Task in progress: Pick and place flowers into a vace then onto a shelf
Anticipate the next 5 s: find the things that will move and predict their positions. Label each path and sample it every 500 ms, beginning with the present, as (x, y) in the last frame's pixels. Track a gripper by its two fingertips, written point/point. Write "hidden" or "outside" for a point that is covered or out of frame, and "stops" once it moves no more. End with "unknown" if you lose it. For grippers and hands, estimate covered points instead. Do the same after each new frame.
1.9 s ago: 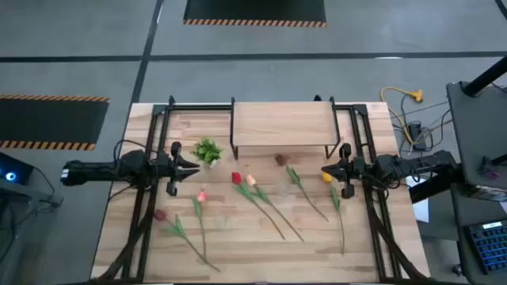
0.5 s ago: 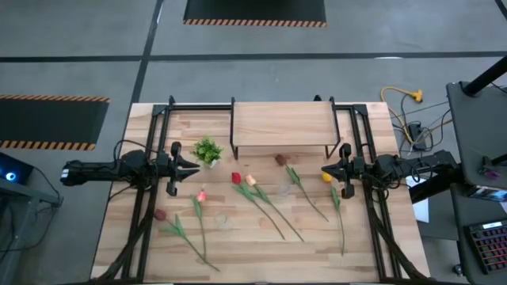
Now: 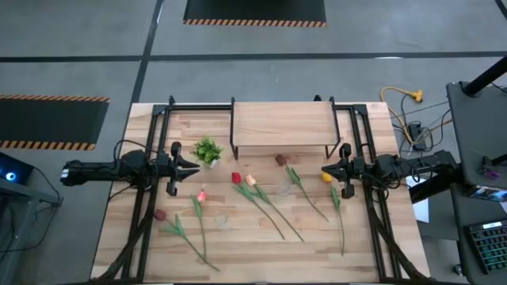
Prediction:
robot's right gripper: (321, 169)/(321, 169) (322, 169)/(321, 169) (321, 169)/(321, 169) (322, 169)/(322, 169) (322, 169)/(322, 169) (321, 169)/(321, 169) (322, 168)/(322, 168) (323, 162)/(323, 159) (324, 164)/(323, 156) (314, 167)/(316, 162) (314, 171)/(318, 167)

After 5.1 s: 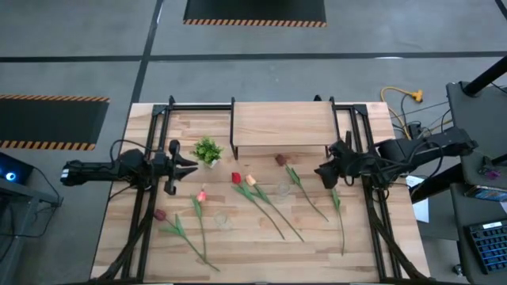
yellow tulip: (337, 207) (337, 207) (337, 207) (337, 207) (337, 207) (339, 206) (339, 201) (321, 183) (304, 161) (289, 158) (278, 163)
robot's right gripper: (316, 172)/(320, 169) (327, 186)/(333, 183) (330, 191)/(339, 186) (329, 194)/(337, 188) (331, 193)/(338, 189) (332, 192)/(333, 191) (328, 190)/(328, 190) (312, 169)/(312, 168) (295, 146)/(295, 146) (282, 143)/(282, 143) (270, 150)/(270, 150)

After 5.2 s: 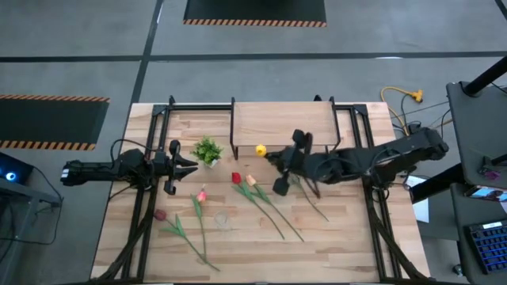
yellow tulip: (273, 165) (270, 175) (273, 178) (269, 177) stops
robot's right gripper: (264, 156)/(264, 156) (265, 167)/(265, 167) (269, 169)/(269, 168) (270, 177)/(275, 168) (290, 175)/(295, 166) (304, 182)/(310, 175) (304, 182)/(311, 176) (298, 180)/(305, 173) (294, 180)/(301, 173) (298, 180)/(301, 177) (301, 179)/(302, 178)

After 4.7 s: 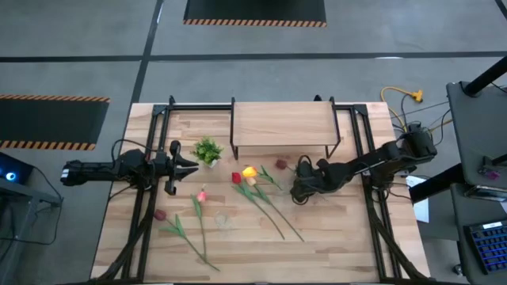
dark purple tulip: (306, 181) (312, 181) (314, 176) (311, 168) (295, 175) (279, 184) (282, 176) (282, 175) (283, 177) (281, 179) (278, 182)
robot's right gripper: (301, 179)/(302, 179) (307, 176)/(307, 176) (310, 174)/(310, 174) (309, 163)/(309, 163) (295, 166)/(295, 166) (272, 183)/(273, 183) (274, 169)/(274, 168) (273, 172)/(273, 171) (279, 177)/(279, 176) (278, 180)/(278, 179) (278, 181)/(278, 178)

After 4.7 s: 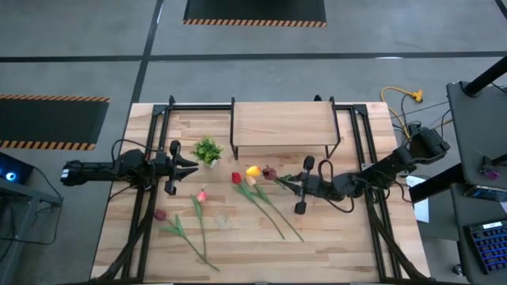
robot's right gripper: (278, 179)/(278, 179) (278, 183)/(280, 174) (292, 195)/(293, 178) (294, 213)/(295, 198) (281, 224)/(284, 210) (275, 225)/(281, 213) (268, 216)/(274, 206) (266, 209)/(273, 200) (266, 208)/(273, 199) (268, 208)/(274, 201) (272, 209)/(272, 208)

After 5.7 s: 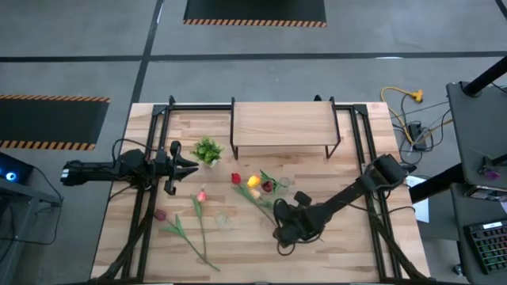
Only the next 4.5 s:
peach tulip: (283, 213) (294, 220) (298, 219) (297, 198) (294, 173) (289, 168) (284, 163) (280, 159) (291, 154) (276, 162)
robot's right gripper: (284, 214)/(284, 214) (298, 224)/(298, 224) (302, 226)/(302, 226) (302, 198)/(302, 198) (301, 169)/(301, 169) (309, 151)/(309, 151) (296, 157)/(296, 157) (285, 160)/(285, 160) (288, 159)/(288, 159) (272, 164)/(272, 164)

